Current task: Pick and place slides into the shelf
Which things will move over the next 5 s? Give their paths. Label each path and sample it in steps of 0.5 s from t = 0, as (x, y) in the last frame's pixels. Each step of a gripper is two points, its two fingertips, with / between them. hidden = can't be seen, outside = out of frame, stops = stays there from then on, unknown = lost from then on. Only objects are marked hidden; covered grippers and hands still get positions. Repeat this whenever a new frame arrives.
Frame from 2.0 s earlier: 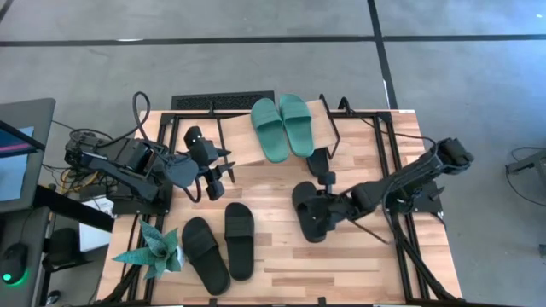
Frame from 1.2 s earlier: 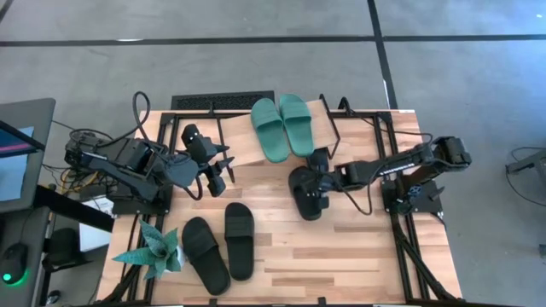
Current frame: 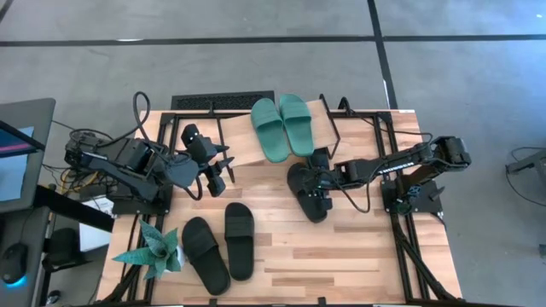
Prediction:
black slide sandal: (307, 193) (307, 193) (307, 193) (307, 193) (307, 193) (305, 189) (305, 188) (304, 186) (303, 185) (300, 179) (297, 167)
robot's right gripper: (308, 186)/(308, 180) (306, 193)/(306, 187) (311, 214)/(310, 207) (317, 226)/(316, 219) (316, 227)/(316, 222) (314, 222)/(315, 218) (308, 214)/(308, 210) (311, 220)/(311, 216) (309, 217)/(309, 214) (305, 204)/(306, 201) (299, 191)/(300, 187)

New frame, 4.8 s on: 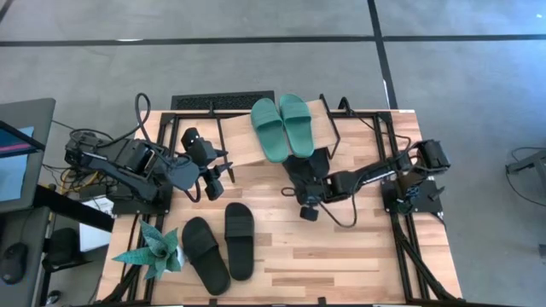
black slide sandal: (298, 171) (295, 161) stops
robot's right gripper: (302, 196)/(303, 193) (297, 184)/(298, 181) (294, 187)/(295, 183) (284, 192)/(285, 189) (281, 180)/(281, 179) (282, 184)/(282, 184) (281, 180)/(281, 180) (286, 174)/(286, 174) (286, 175)/(286, 175) (278, 182)/(278, 182) (290, 198)/(290, 198)

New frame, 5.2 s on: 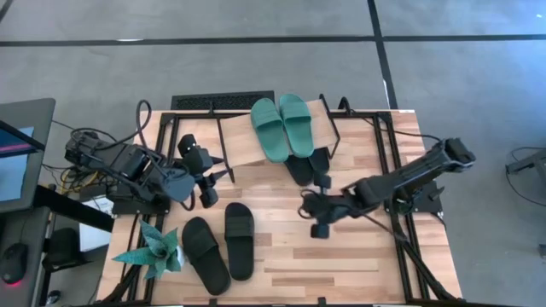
black slide sandal: (240, 241) (240, 241) (240, 241) (240, 241) (240, 241) (240, 241) (240, 241) (240, 241) (240, 241) (240, 237) (244, 228)
robot's left gripper: (225, 161)/(229, 170) (221, 183)/(223, 192) (223, 198)/(224, 208) (220, 192)/(223, 201) (217, 190)/(220, 200) (232, 223)/(231, 233) (241, 232)/(240, 240) (244, 231)/(242, 240) (242, 230)/(241, 238) (238, 225)/(237, 233) (239, 220)/(239, 221)
robot's right gripper: (300, 205)/(300, 205) (307, 221)/(307, 221) (297, 217)/(297, 215) (271, 237)/(270, 226) (255, 242)/(253, 230) (292, 220)/(293, 209) (329, 205)/(333, 194) (339, 204)/(343, 194) stops

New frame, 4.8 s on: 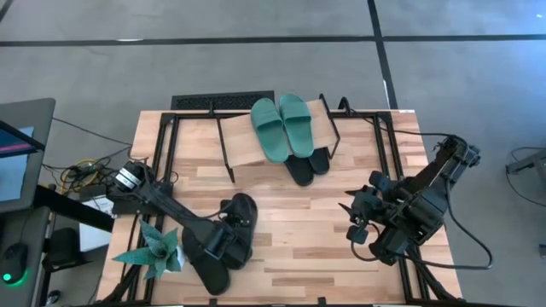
black slide sandal: (241, 231) (248, 223) (262, 218) (266, 217) (266, 217) (266, 216) (267, 213) (271, 202) (275, 191) (273, 189) (274, 186)
robot's left gripper: (238, 222)/(238, 223) (245, 213)/(245, 213) (260, 205)/(260, 205) (267, 208)/(267, 208) (266, 207)/(267, 210) (267, 205)/(266, 212) (267, 203)/(267, 204) (269, 191)/(269, 191) (270, 178)/(270, 178) (272, 177)/(272, 177) (275, 172)/(275, 172)

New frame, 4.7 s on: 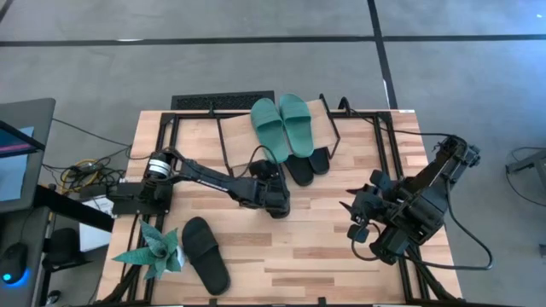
black slide sandal: (273, 188) (275, 185) (276, 182) (278, 178) stops
robot's left gripper: (272, 178)/(272, 178) (276, 169)/(276, 169) (276, 163)/(276, 163) (280, 164)/(280, 164) (280, 162)/(280, 162) (276, 163)/(278, 168) (281, 170)/(283, 178) (301, 193)/(302, 201) (294, 203)/(294, 211) stops

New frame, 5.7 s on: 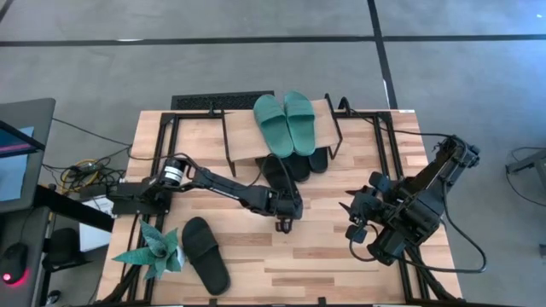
black slide sandal: (278, 177) (278, 177) (277, 176) (274, 176) (273, 173) (274, 168) (276, 161) (277, 157) stops
robot's left gripper: (291, 199)/(292, 207) (289, 204)/(289, 204) (283, 203)/(283, 203) (274, 200)/(274, 200) (273, 194)/(273, 194) (279, 185)/(279, 185) (287, 184)/(287, 184) (286, 180)/(286, 180) (285, 176)/(285, 176) (283, 177)/(283, 181) (283, 178)/(282, 186)

